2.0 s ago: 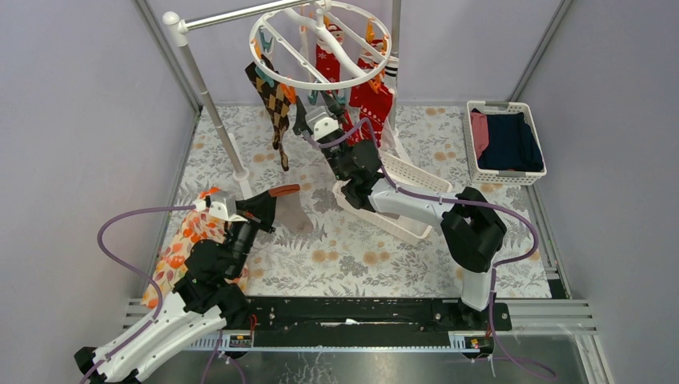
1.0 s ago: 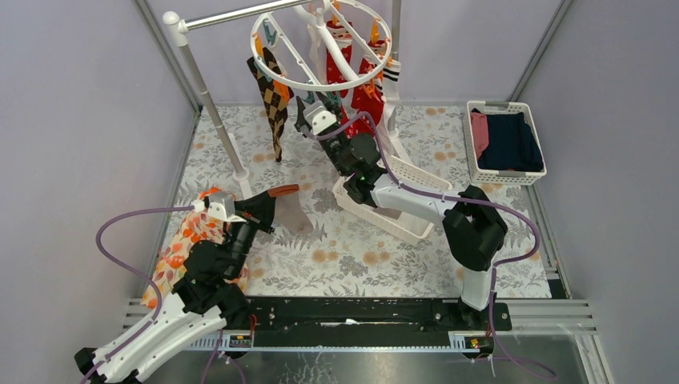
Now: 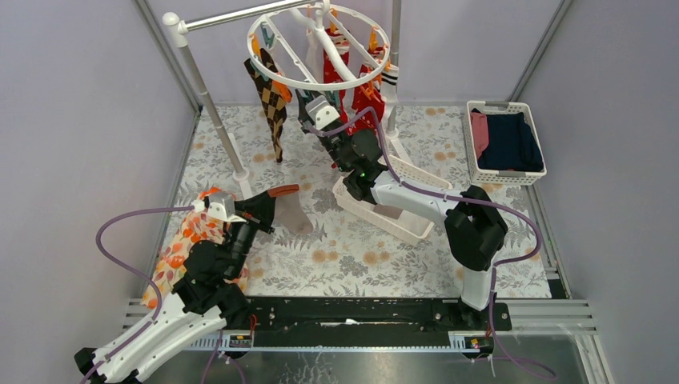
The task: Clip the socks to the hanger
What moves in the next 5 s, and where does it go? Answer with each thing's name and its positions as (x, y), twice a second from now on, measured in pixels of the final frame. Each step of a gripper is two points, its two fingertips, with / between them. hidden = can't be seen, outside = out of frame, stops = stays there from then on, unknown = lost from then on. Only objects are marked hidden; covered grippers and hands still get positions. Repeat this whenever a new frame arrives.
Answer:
grey sock with orange cuff: (291, 209) (295, 209) (299, 210) (302, 210) (302, 210) (302, 210) (302, 211) (302, 211) (304, 196) (307, 170) (311, 154)
robot's left gripper: (277, 189)/(277, 189) (287, 189)/(287, 189) (289, 188)/(289, 188) (289, 188)/(289, 188) (289, 188)/(289, 188) (289, 188)/(289, 188) (290, 188)/(290, 188) (290, 188)/(290, 188) (295, 180)/(295, 180) (295, 144)/(295, 144) (304, 121)/(304, 121)

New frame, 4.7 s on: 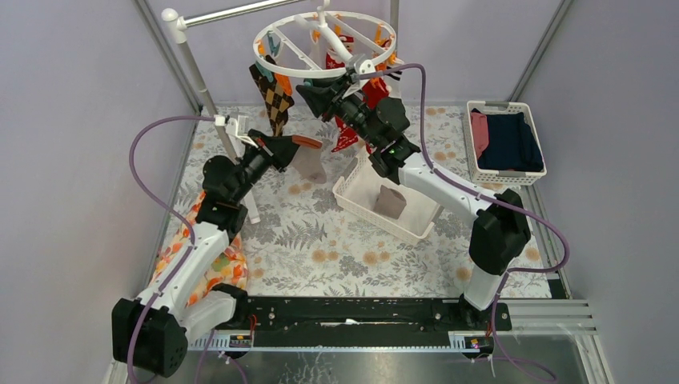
grey sock with orange cuff: (309, 158) (313, 150) (307, 142) (311, 141) (315, 141) (316, 140) (317, 139) (318, 139) (319, 138) (321, 142) (323, 146)
robot's left gripper: (302, 135)/(302, 135) (302, 121)/(302, 121) (302, 114)/(302, 114) (302, 109)/(302, 109) (303, 107)/(303, 107) (303, 104)/(303, 104) (304, 101)/(304, 101) (306, 101)/(306, 101) (306, 103)/(306, 103) (309, 107)/(309, 107) (313, 112)/(313, 112)

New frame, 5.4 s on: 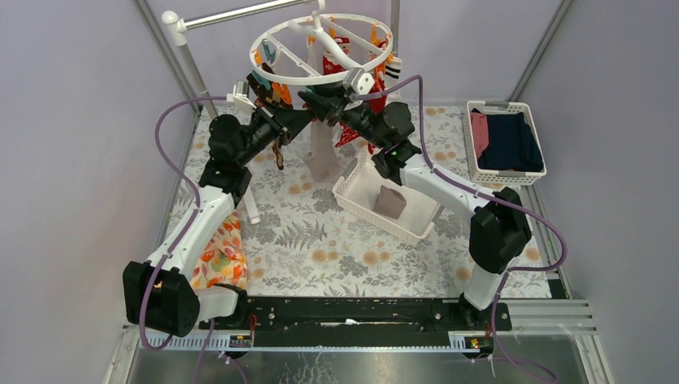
grey sock with orange cuff: (323, 146) (323, 146) (322, 144) (319, 138) (315, 131) (312, 134) (311, 134) (302, 129) stops
grey sock with orange cuff: (389, 203) (389, 203) (389, 203) (389, 203) (389, 203) (389, 203) (389, 203) (387, 202) (380, 198) (372, 196) (367, 201)
robot's left gripper: (313, 110)/(313, 110) (314, 111)/(314, 111) (314, 111)/(314, 111) (305, 129)/(308, 120) (292, 170)/(304, 176) (294, 196)/(306, 205) (292, 200)/(304, 204) (299, 209)/(307, 211) (311, 213)/(313, 220) (325, 200)/(324, 209) (338, 206)/(341, 220)
robot's right gripper: (300, 91)/(304, 84) (300, 91)/(305, 84) (294, 107)/(310, 80) (315, 106)/(339, 76) (354, 131)/(381, 103) (381, 161)/(411, 148) (388, 188)/(411, 185) (385, 200)/(392, 200) (396, 166)/(396, 166) (382, 191)/(382, 191) (379, 196)/(379, 196)

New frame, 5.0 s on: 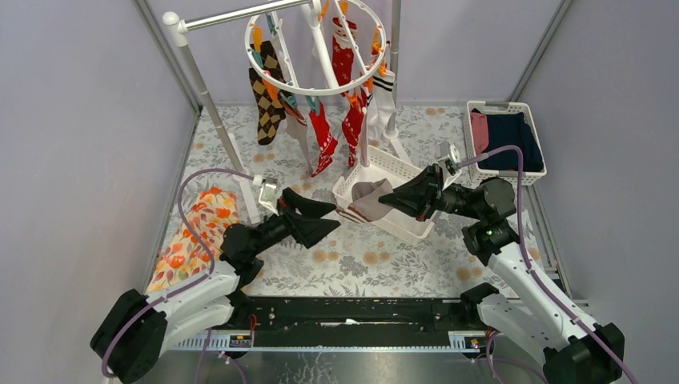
grey sock with orange cuff: (297, 129) (297, 129) (301, 129) (304, 131) (306, 132) (309, 132) (312, 134) stops
grey sock with orange cuff: (367, 202) (367, 199) (367, 196) (354, 201) (368, 225) (349, 242) (345, 222) (357, 226) (361, 228) (364, 230) (368, 237)
robot's left gripper: (337, 206)/(340, 220) (337, 210)/(336, 221) (351, 203)/(351, 209) (340, 188)/(340, 188) (346, 199)/(346, 199) (346, 207)/(346, 207) (346, 207)/(346, 207) (347, 201)/(347, 201) (346, 195)/(352, 205) (314, 215)/(332, 248) (327, 217)/(342, 250)
robot's right gripper: (379, 196)/(379, 196) (379, 194)/(379, 194) (378, 190)/(378, 190) (380, 194)/(390, 174) (364, 208)/(371, 174) (350, 229)/(352, 193) (345, 231)/(349, 196) (342, 206)/(347, 191) (351, 197)/(351, 197) (359, 211)/(359, 211) (367, 220)/(367, 220)

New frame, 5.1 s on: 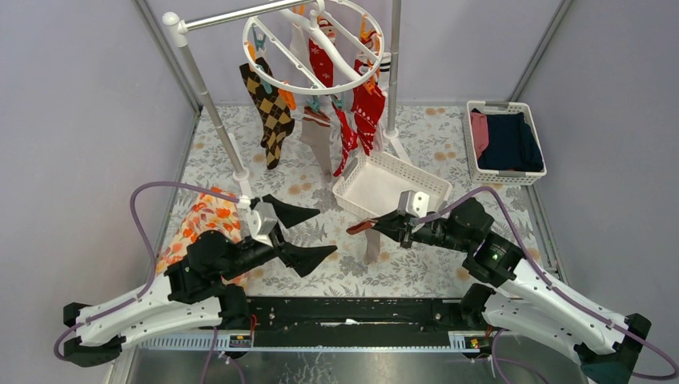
grey sock with orange cuff: (369, 239) (370, 235) (370, 232) (370, 226) (370, 221) (369, 221) (369, 222) (363, 225) (353, 223) (342, 221) (348, 223)
robot's left gripper: (323, 215)/(338, 247) (326, 218)/(339, 244) (318, 223)/(326, 234) (339, 225)/(343, 223) (351, 229)/(353, 224) (356, 219)/(357, 215) (361, 213)/(361, 213) (345, 198)/(345, 198) (342, 201)/(342, 201) (338, 199)/(338, 199) (334, 201)/(334, 201)
robot's right gripper: (366, 222)/(366, 222) (369, 223)/(369, 223) (368, 221)/(368, 221) (370, 210)/(370, 210) (371, 205)/(371, 205) (370, 206)/(370, 206) (369, 208)/(369, 208) (365, 226)/(375, 200) (355, 216)/(364, 190) (348, 220)/(354, 199) (347, 209)/(347, 209)

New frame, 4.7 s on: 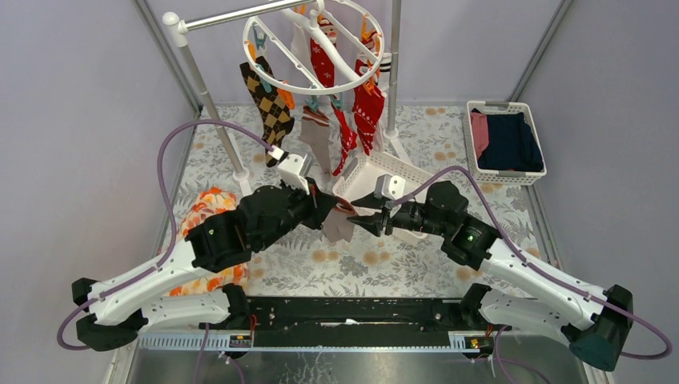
grey sock with orange cuff: (338, 221) (353, 226) (359, 239) (358, 247) (356, 248) (357, 249) (339, 235) (309, 214) (303, 212) stops
robot's left gripper: (337, 198)/(337, 198) (329, 202)/(335, 205) (325, 222)/(338, 254) (339, 222)/(347, 249) (342, 227)/(347, 245) (346, 235)/(347, 239) (334, 228)/(334, 228) (297, 202)/(297, 202) stops
robot's right gripper: (347, 217)/(350, 204) (350, 211)/(350, 211) (361, 223)/(361, 223) (357, 234)/(357, 234) (355, 235)/(355, 235) (355, 234)/(355, 234) (358, 234)/(364, 197) (320, 175)/(336, 144) (307, 128)/(328, 107) (307, 103)/(329, 96) (327, 79)/(335, 91)

